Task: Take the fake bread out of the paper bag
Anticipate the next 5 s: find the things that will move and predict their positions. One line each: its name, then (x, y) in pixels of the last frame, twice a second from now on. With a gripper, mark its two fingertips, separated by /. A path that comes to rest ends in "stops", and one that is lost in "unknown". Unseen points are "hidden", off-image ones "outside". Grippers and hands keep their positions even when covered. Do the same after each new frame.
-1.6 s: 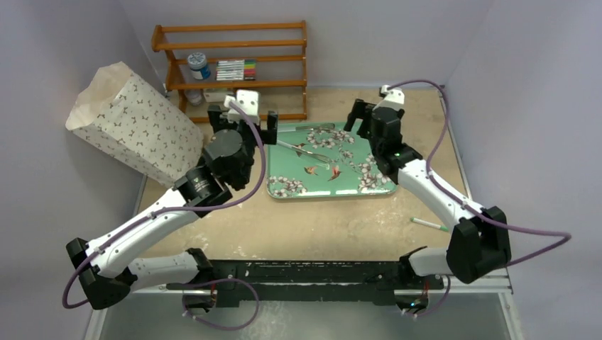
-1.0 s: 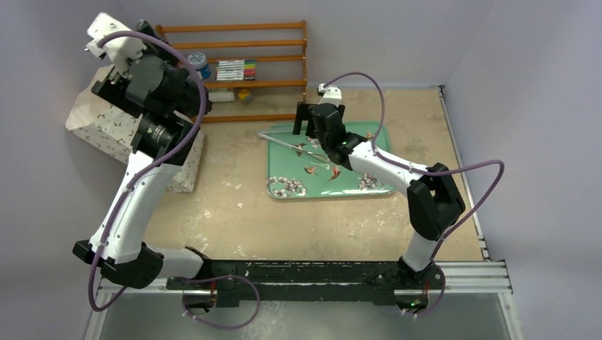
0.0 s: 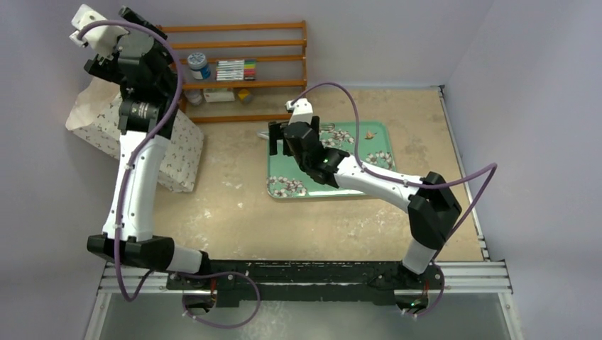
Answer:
patterned paper bag: (138, 127) (138, 127) (138, 127) (138, 127) (138, 127) (140, 127) (147, 129) (164, 130) (182, 133) (198, 138) (205, 141)
metal tongs: (301, 141) (301, 141) (301, 141) (301, 141) (301, 141) (301, 141) (301, 141) (301, 141) (301, 145) (300, 153) (302, 162)
robot's left gripper: (111, 57)/(134, 24) (97, 82)/(102, 46) (79, 64)/(93, 29) (99, 79)/(122, 54) (107, 91)/(131, 70) (116, 90)/(130, 79) (137, 90)/(139, 88) (160, 89)/(161, 88) (184, 98)/(185, 97) (207, 101)/(208, 100) (223, 110)/(224, 110)
robot's right gripper: (272, 138)/(300, 133) (271, 143)/(298, 137) (259, 152)/(285, 146) (259, 154)/(286, 148) (259, 154)/(286, 149) (263, 155)/(290, 151) (284, 144)/(309, 140) (274, 141)/(297, 133) (277, 151)/(294, 142) (286, 146)/(286, 146) (298, 149)/(298, 149)

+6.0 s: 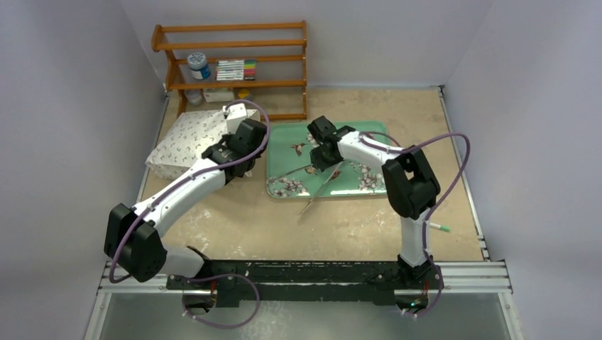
patterned paper bag: (202, 147) (209, 159) stops
robot's left gripper: (244, 150)/(245, 149) (245, 164)/(246, 164) (250, 165)/(251, 165) (280, 153)/(281, 153) (280, 142)/(282, 142) (251, 131)/(258, 130) (235, 127)/(243, 125) (233, 126)/(242, 124) (234, 125)/(243, 123) (226, 126)/(235, 123) (223, 125)/(232, 122)
robot's right gripper: (314, 166)/(314, 166) (312, 170)/(312, 170) (306, 164)/(310, 173) (296, 152)/(309, 162) (301, 158)/(315, 154) (300, 168)/(314, 154) (294, 179)/(303, 162) (299, 171)/(305, 159) (299, 170)/(302, 165) (303, 171)/(304, 169) (309, 174)/(309, 174)

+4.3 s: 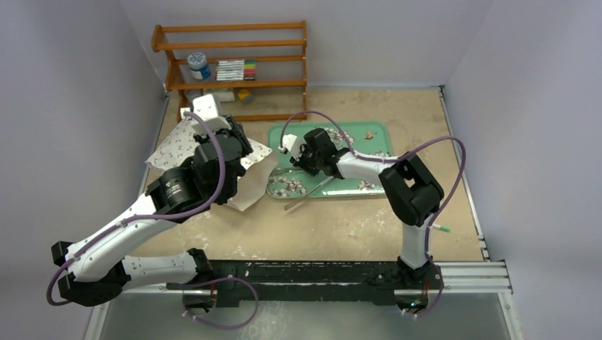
metal tongs: (307, 180) (311, 184) (319, 182) (320, 187) (321, 192) (320, 189) stops
robot's left gripper: (231, 126)/(240, 123) (223, 125)/(232, 123) (223, 125)/(231, 122) (223, 123)/(232, 120) (220, 125)/(229, 122) (219, 129)/(229, 126) (217, 130)/(237, 124) (213, 130)/(237, 121) (207, 133)/(236, 123) stops
robot's right gripper: (301, 169)/(303, 166) (308, 174)/(308, 174) (315, 175)/(315, 175) (322, 173)/(322, 173) (329, 182)/(329, 182) (325, 176)/(333, 173) (318, 152)/(344, 148) (314, 155)/(340, 150) (309, 188)/(334, 179) (312, 195)/(335, 187) (313, 195)/(332, 188)

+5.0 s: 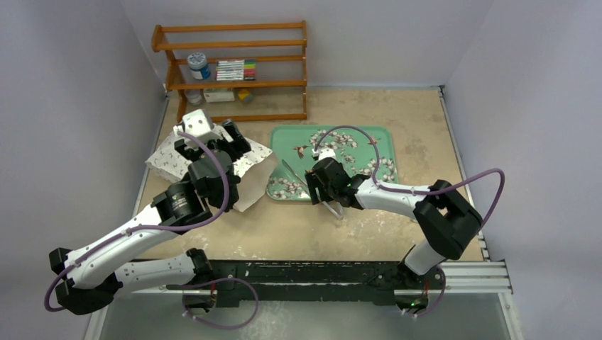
metal tongs: (320, 186) (318, 185) (318, 183) (320, 189) (318, 196) (298, 196) (280, 190) (262, 184) (250, 182) (247, 180) (246, 177)
robot's right gripper: (313, 195)/(332, 188) (315, 192)/(331, 187) (317, 192)/(331, 186) (319, 196)/(332, 190) (319, 205)/(331, 198) (303, 206)/(314, 197) (283, 196)/(294, 186) (273, 191)/(283, 180) (272, 193)/(281, 181) (271, 188)/(280, 177) (270, 185)/(278, 173)

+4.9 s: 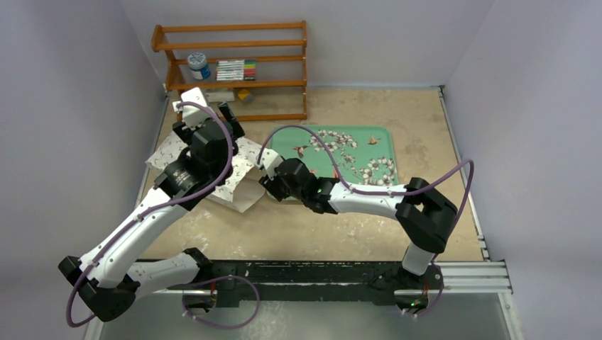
metal tongs: (246, 178) (246, 174) (248, 174) (242, 173) (243, 173) (250, 173) (268, 177) (293, 197) (319, 206) (338, 176) (351, 125)
orange fake bread: hidden hidden hidden hidden hidden hidden (244, 174) (256, 186) (293, 180) (332, 148) (363, 106)
robot's left gripper: (201, 126)/(228, 114) (201, 126)/(227, 114) (199, 126)/(225, 114) (199, 126)/(226, 114) (199, 126)/(226, 114) (199, 126)/(226, 114) (198, 126)/(225, 114) (199, 125)/(225, 112) (192, 127)/(218, 113) (191, 132)/(216, 118) (196, 134)/(220, 120)
robot's right gripper: (270, 185)/(278, 174) (268, 182)/(276, 171) (270, 183)/(278, 173) (264, 184)/(272, 175) (263, 186)/(273, 174) (270, 184)/(271, 182) (280, 183)/(283, 180) (298, 208)/(302, 204) (320, 215)/(325, 213) (335, 198)/(341, 200) (351, 128)/(353, 133)

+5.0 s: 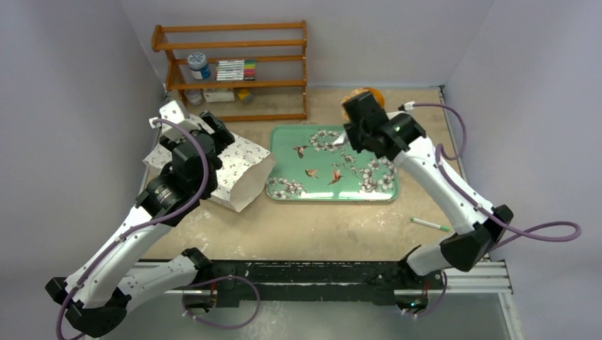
metal tongs: (351, 124) (358, 139) (364, 145) (368, 148) (370, 147) (371, 147) (372, 147) (372, 141) (368, 137) (352, 138) (331, 145)
orange fake bread: (363, 104) (361, 129) (366, 130) (370, 132) (372, 134) (374, 136) (375, 137) (375, 138) (377, 134) (375, 134) (372, 136)
robot's right gripper: (349, 129)/(351, 135) (349, 132)/(348, 137) (356, 141)/(355, 146) (363, 159)/(362, 164) (366, 154)/(362, 168) (370, 143)/(365, 159) (368, 145)/(365, 155) (373, 133)/(368, 145) (368, 131)/(365, 141) (353, 138)/(351, 146) (331, 150)/(333, 156)

